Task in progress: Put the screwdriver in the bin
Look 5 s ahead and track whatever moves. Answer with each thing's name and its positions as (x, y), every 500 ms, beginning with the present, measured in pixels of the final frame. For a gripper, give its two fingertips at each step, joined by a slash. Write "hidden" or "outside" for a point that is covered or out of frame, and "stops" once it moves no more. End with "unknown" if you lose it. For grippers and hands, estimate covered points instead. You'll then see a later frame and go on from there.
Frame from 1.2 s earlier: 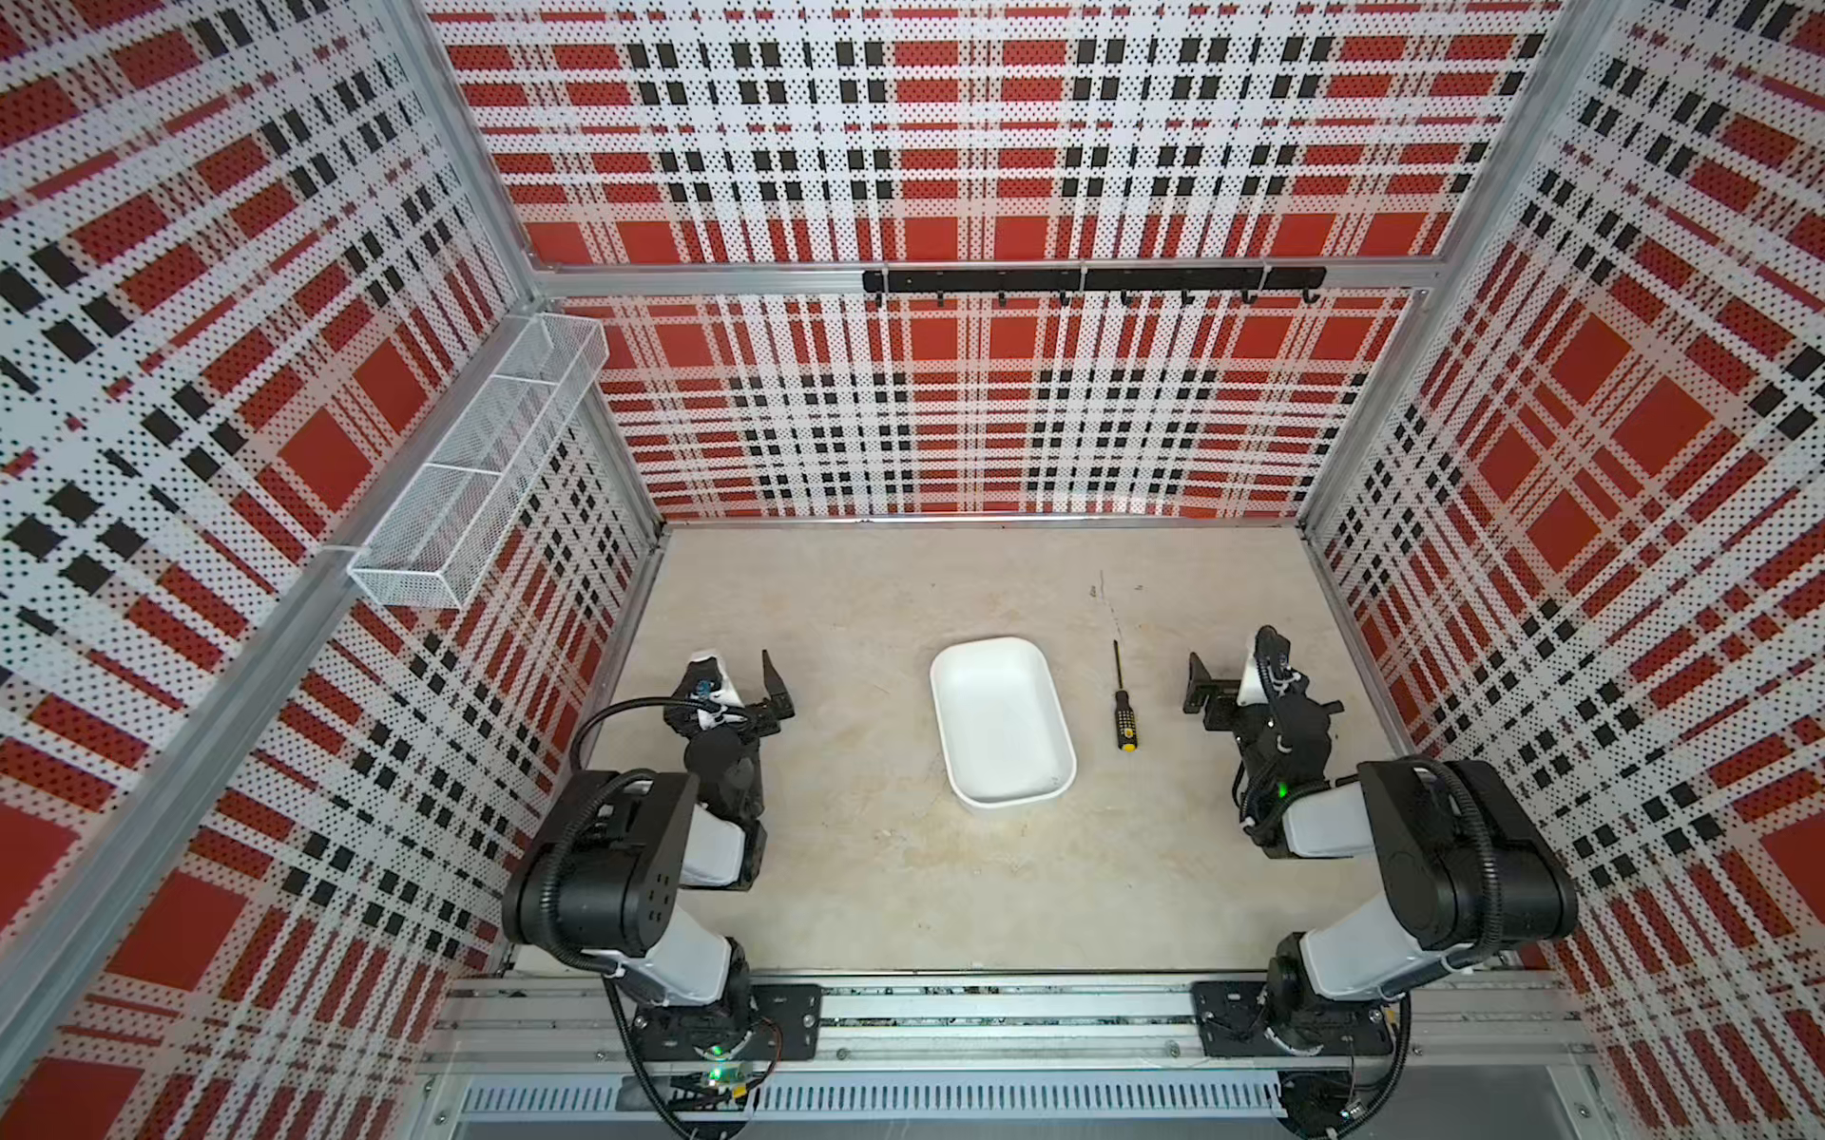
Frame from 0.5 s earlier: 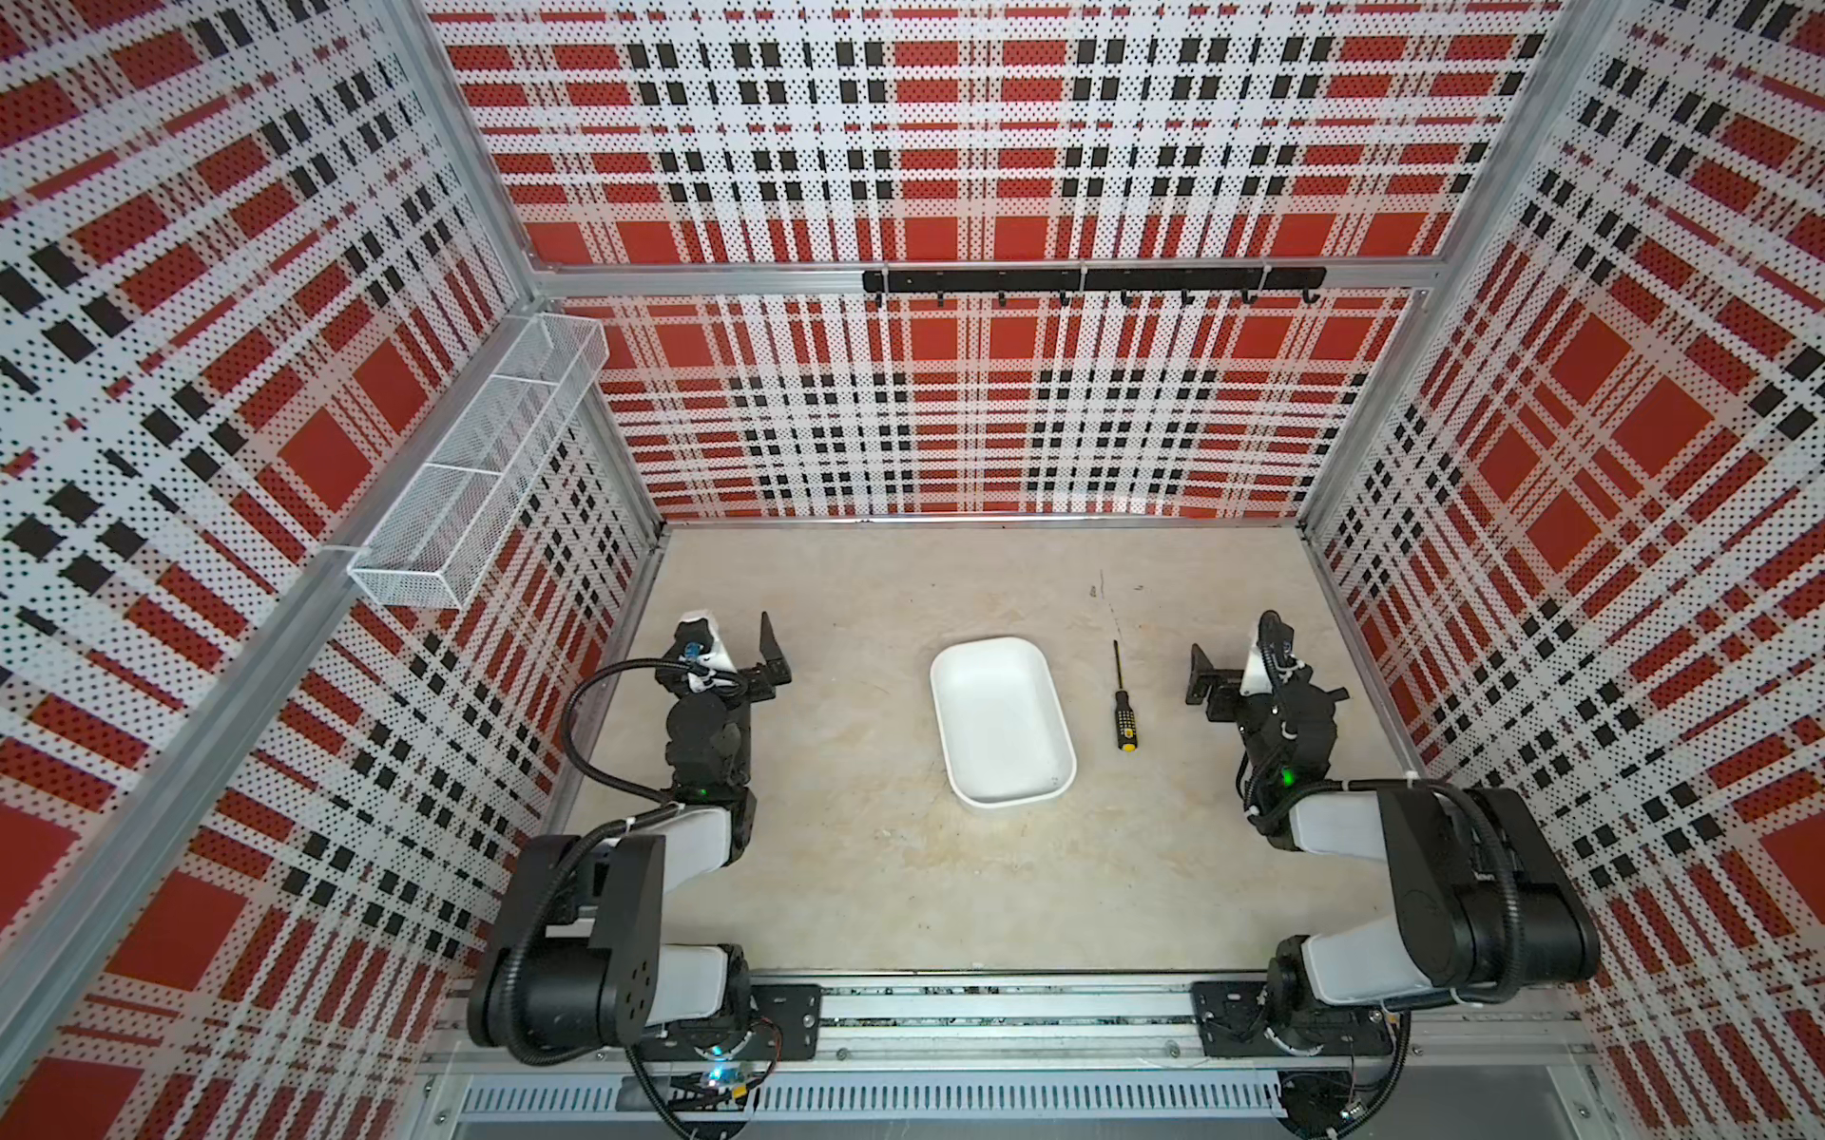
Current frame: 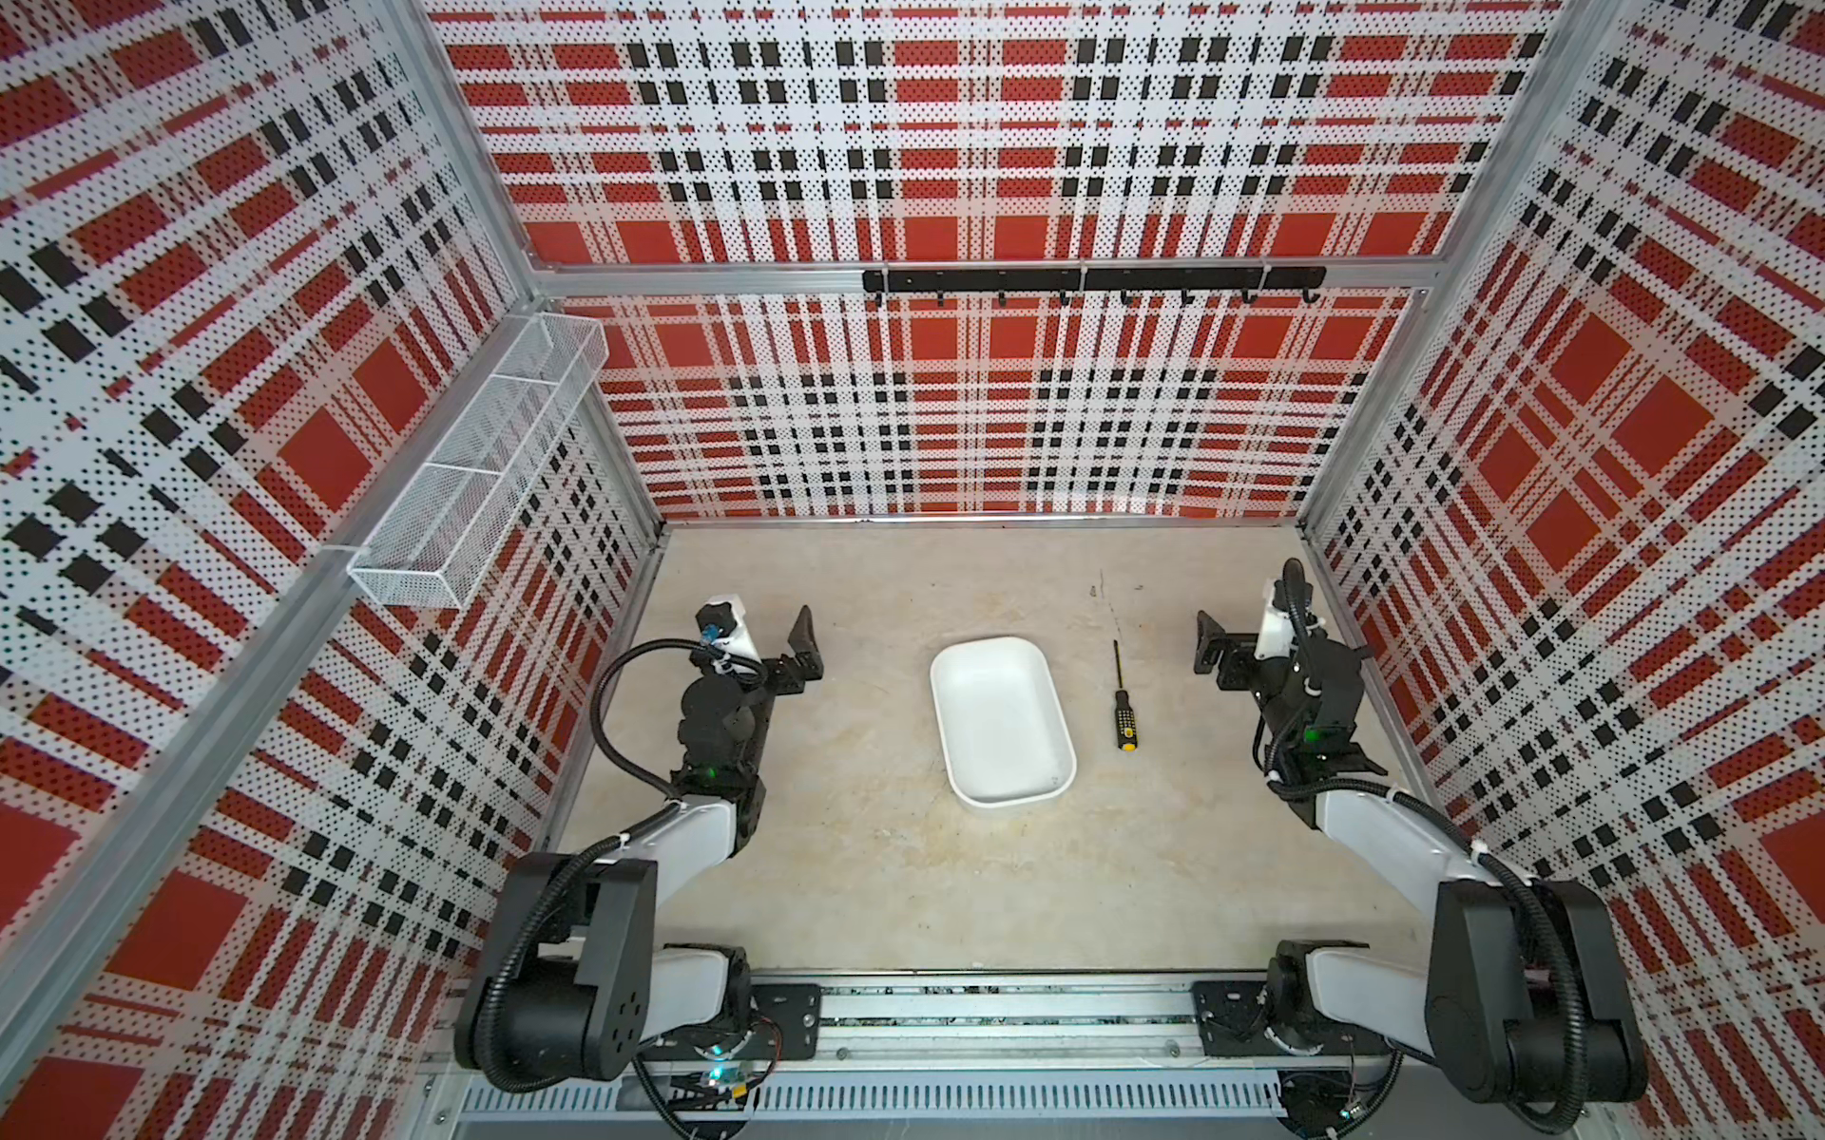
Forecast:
black and yellow screwdriver: (1123, 701) (1123, 701) (1123, 701) (1123, 701) (1123, 701) (1123, 701) (1123, 701) (1117, 698) (1099, 678) (1042, 665) (1024, 713)
robot's left gripper: (739, 616)/(807, 610) (792, 639)/(847, 630) (820, 672)/(866, 661) (858, 677)/(902, 667) (861, 680)/(905, 670) (865, 684)/(909, 674) (866, 688)/(910, 677) (869, 693)/(913, 683) (871, 693)/(915, 685) (857, 685)/(900, 676) (843, 685)/(886, 675)
robot's right gripper: (1200, 614)/(1269, 617) (1141, 641)/(1197, 644) (1089, 677)/(1141, 684) (1089, 689)/(1141, 696) (1092, 700)/(1140, 705) (1094, 714)/(1134, 718) (1102, 717)/(1131, 720) (1109, 719)/(1126, 720) (1102, 688)/(1118, 689) (1027, 697)/(1042, 697) (1016, 732)/(1031, 735)

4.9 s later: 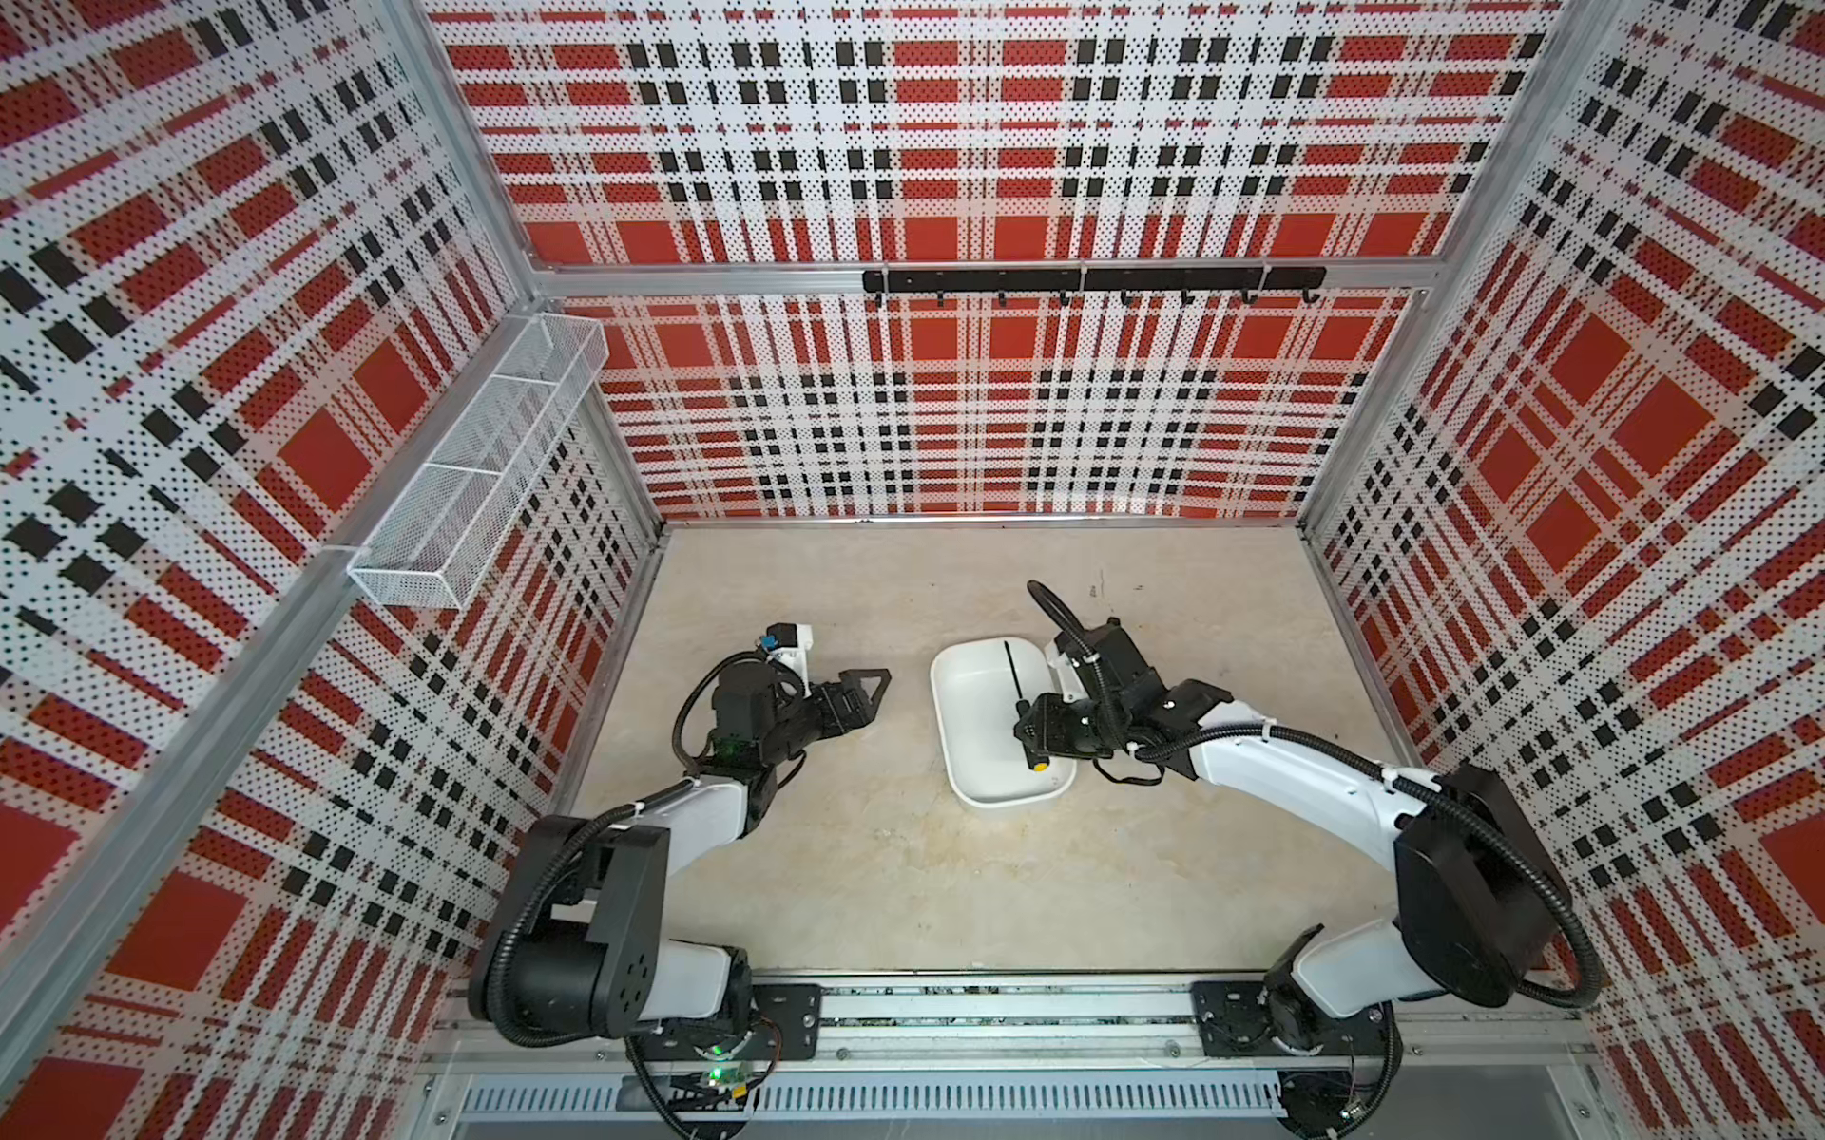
robot's left gripper: (844, 685)/(887, 674) (843, 686)/(886, 676) (843, 689)/(886, 679) (845, 695)/(887, 684) (845, 695)/(887, 684) (841, 692)/(884, 681) (795, 638)/(847, 628) (742, 637)/(806, 628) (696, 658)/(769, 647) (687, 678)/(759, 666) (695, 664)/(764, 651)
robot's right gripper: (1017, 731)/(1032, 735) (1004, 732)/(1020, 736) (1000, 737)/(1016, 740) (995, 735)/(1011, 738) (996, 741)/(1017, 745) (993, 734)/(1030, 738) (1008, 651)/(1056, 647) (1154, 630)/(1205, 634) (1176, 645)/(1226, 645) (1189, 671)/(1242, 672) (1193, 658)/(1261, 662)

